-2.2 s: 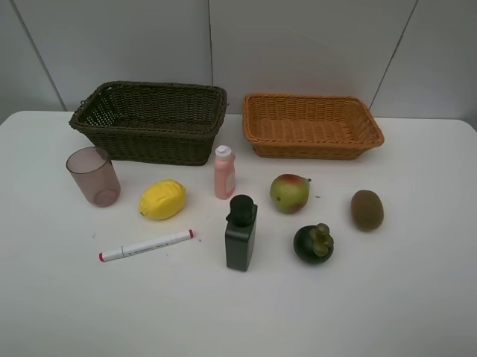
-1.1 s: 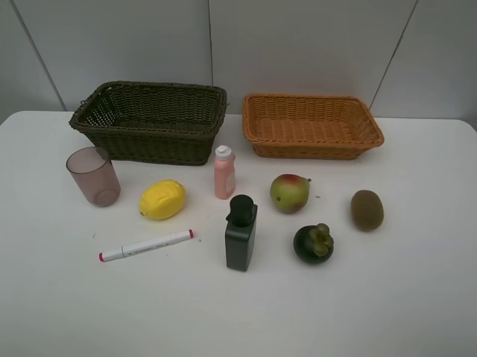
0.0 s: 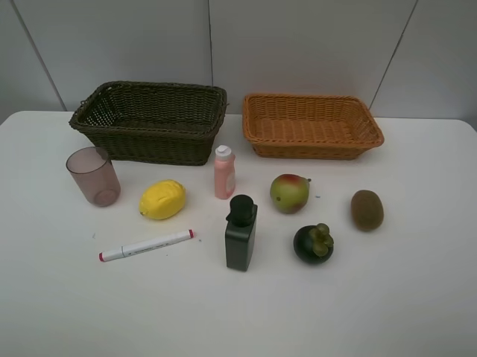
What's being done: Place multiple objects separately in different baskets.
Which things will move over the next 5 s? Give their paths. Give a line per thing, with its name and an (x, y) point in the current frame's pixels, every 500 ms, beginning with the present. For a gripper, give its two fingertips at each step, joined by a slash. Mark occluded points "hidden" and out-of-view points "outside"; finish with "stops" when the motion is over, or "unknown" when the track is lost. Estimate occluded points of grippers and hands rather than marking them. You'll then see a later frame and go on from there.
brown kiwi: (367, 210) (367, 210) (367, 210) (367, 210) (367, 210) (368, 210) (369, 210) (373, 170) (382, 78) (363, 83) (342, 121)
gripper: outside (411, 178)/(450, 173) (376, 187)/(428, 183) (356, 201)/(410, 197) (345, 216)/(396, 213) (346, 222)/(389, 218) (351, 222)/(385, 218) (354, 180)/(390, 176) (361, 85)/(401, 82) (344, 89)/(380, 86) (326, 127)/(357, 125)

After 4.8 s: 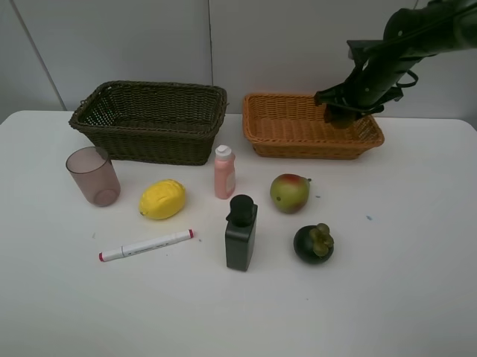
brown kiwi: (341, 116) (343, 130) stops
gripper: (326, 122)/(356, 120) (328, 138)/(359, 137) (332, 138)/(363, 138) (325, 134)/(365, 135) (326, 122)/(371, 121) (327, 106)/(382, 108) (318, 141)/(382, 144) (309, 207)/(372, 212) (298, 229)/(359, 233) (290, 243)/(349, 246) (287, 248)/(345, 250)

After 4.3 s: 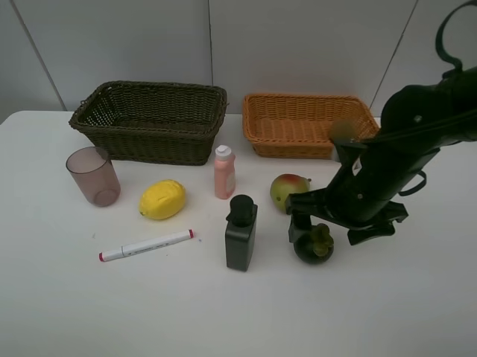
dark mangosteen: (313, 244) (313, 244) (313, 244) (312, 244) (312, 241) (322, 198) (332, 125) (325, 93) (320, 85) (317, 112) (317, 120)
gripper: (291, 242)/(351, 245) (288, 246)/(347, 249) (284, 251)/(343, 253) (284, 255)/(337, 256) (291, 251)/(333, 252) (299, 209)/(344, 209) (310, 135)/(354, 134) (307, 100)/(345, 100) (304, 90)/(338, 91) (302, 117)/(334, 119) (302, 125)/(333, 126)

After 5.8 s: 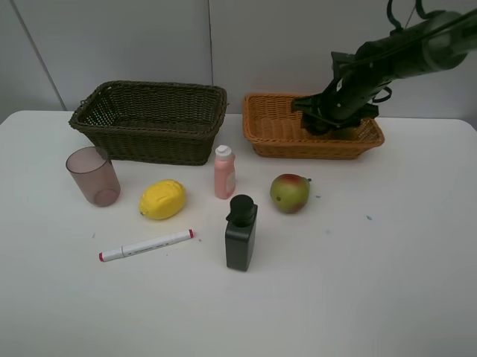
green-red round fruit: (290, 193) (290, 193) (290, 193) (290, 193) (290, 193) (289, 193) (286, 193) (285, 193) (288, 184) (294, 163) (304, 97)
gripper: (302, 127)/(333, 129) (296, 123)/(337, 124) (297, 117)/(346, 117) (289, 125)/(345, 124) (263, 161)/(320, 161) (257, 195)/(310, 197) (257, 203)/(308, 204) (260, 200)/(306, 202) (264, 191)/(308, 194) (269, 169)/(314, 173) (279, 105)/(326, 106)

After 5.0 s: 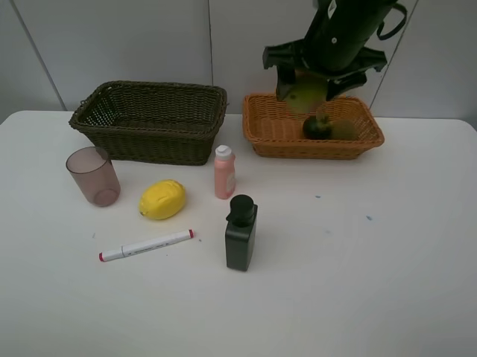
green-red round fruit: (305, 92) (297, 80) (287, 111) (284, 120) (275, 122) (272, 123) (277, 124) (277, 124) (277, 124) hidden hidden
gripper: (279, 100)/(327, 100) (274, 86)/(316, 87) (267, 117)/(305, 117) (265, 126)/(304, 126) (263, 125)/(306, 126) (263, 121)/(309, 124) (264, 122)/(317, 129) (247, 140)/(311, 148) (220, 166)/(289, 171) (215, 199)/(286, 203) (214, 217)/(282, 223)

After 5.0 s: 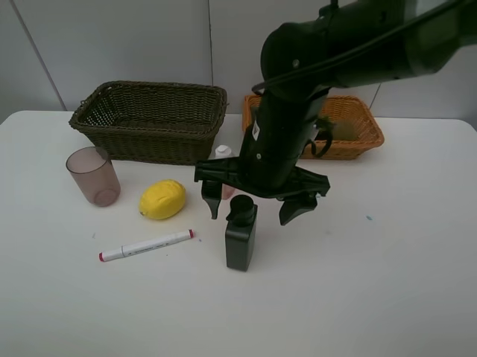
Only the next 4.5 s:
dark rectangular bottle: (241, 234) (241, 234) (241, 234) (245, 233) (249, 224) (251, 151) (234, 85) (217, 68) (204, 68) (191, 75)
gripper: (214, 219)/(282, 225) (212, 229)/(272, 233) (215, 236)/(261, 239) (225, 237)/(262, 239) (232, 229)/(264, 229) (234, 157)/(268, 157) (218, 92)/(251, 91) (201, 76)/(233, 76) (189, 77)/(218, 77) (178, 86)/(205, 86)

